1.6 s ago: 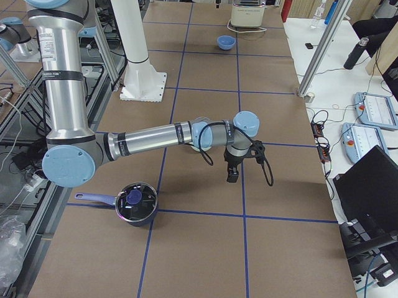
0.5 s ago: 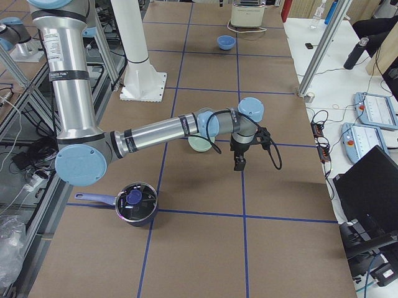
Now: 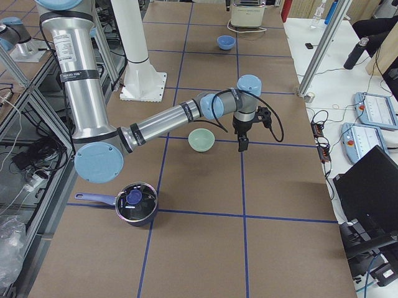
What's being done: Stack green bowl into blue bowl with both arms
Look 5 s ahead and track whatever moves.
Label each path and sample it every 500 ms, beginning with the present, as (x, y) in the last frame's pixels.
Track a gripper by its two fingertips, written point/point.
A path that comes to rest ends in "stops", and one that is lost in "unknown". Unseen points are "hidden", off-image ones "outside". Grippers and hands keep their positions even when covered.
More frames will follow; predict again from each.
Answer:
blue bowl: (226, 42) (226, 42) (226, 42) (226, 42) (226, 42) (226, 42) (226, 44) (228, 43) (230, 43) (227, 52) (224, 62)
robot's left gripper: (226, 4)/(227, 9) (227, 15)/(227, 20) (229, 21)/(229, 26) (228, 28)/(229, 33) (228, 32)/(228, 37) (227, 36)/(227, 39) (226, 38)/(226, 39) (226, 38)/(226, 38) (228, 38)/(228, 38) (227, 46)/(227, 46) (221, 56)/(221, 56)
robot's right gripper: (237, 135)/(240, 151) (230, 137)/(235, 154) (222, 139)/(227, 156) (214, 138)/(218, 155) (211, 137)/(215, 153) (211, 137)/(215, 153) (211, 137)/(215, 153) (211, 137)/(215, 153) (210, 137)/(215, 153) (209, 136)/(213, 152) (206, 139)/(211, 155)

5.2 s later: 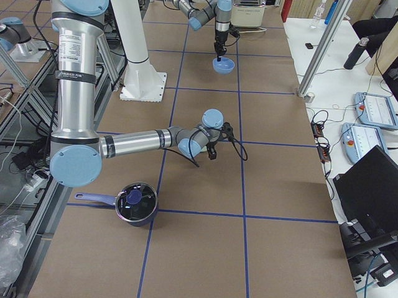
blue bowl: (223, 65) (221, 72) (220, 79) (219, 83) stops
robot's left gripper: (218, 60)/(218, 60) (213, 70)/(213, 70) (213, 75)/(214, 75) (213, 78)/(214, 78) (213, 79)/(214, 79) (212, 77)/(215, 80) (214, 70)/(218, 74) (220, 59)/(224, 62) (223, 51)/(226, 54) (224, 45)/(227, 48) (224, 45)/(227, 48)
robot's right gripper: (205, 140)/(210, 156) (205, 140)/(210, 156) (205, 140)/(210, 155) (206, 138)/(211, 153) (206, 138)/(211, 153) (206, 138)/(211, 153) (205, 139)/(210, 153) (204, 141)/(209, 154) (206, 145)/(208, 152) (206, 146)/(208, 150) (207, 146)/(207, 147)

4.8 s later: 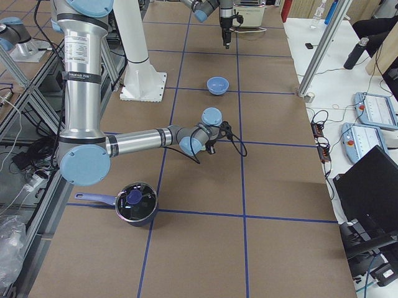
green bowl: (201, 140) (206, 131) (211, 123) hidden hidden hidden (218, 77) (219, 79) stops
robot's left gripper: (224, 45)/(227, 48) (225, 45)/(227, 48) (225, 44)/(226, 47) (225, 40)/(226, 44) (224, 37)/(224, 41) stops
robot's right gripper: (207, 148)/(207, 148) (208, 143)/(208, 144) (215, 131)/(215, 131) (223, 114)/(224, 115) (228, 96)/(228, 96) (223, 83)/(223, 84) (221, 82)/(221, 83) (220, 85)/(220, 85) stops

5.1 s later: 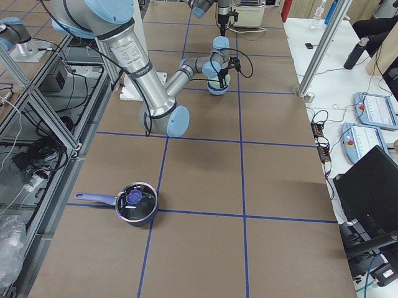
robot's left gripper: (222, 37)/(222, 41) (222, 37)/(222, 41) (222, 37)/(222, 41) (223, 37)/(223, 41) (223, 37)/(223, 41) (223, 36)/(223, 41) (223, 33)/(223, 38) (225, 18)/(223, 24) (224, 11)/(222, 17) (222, 10)/(221, 15) (222, 9)/(221, 14)
robot's right gripper: (221, 86)/(222, 87) (222, 87)/(222, 87) (222, 87)/(222, 88) (221, 84)/(223, 90) (221, 81)/(224, 91) (226, 79)/(229, 91) (235, 80)/(238, 94) (239, 105)/(241, 120) (234, 130)/(236, 146) (231, 144)/(232, 161) (230, 155)/(229, 172)

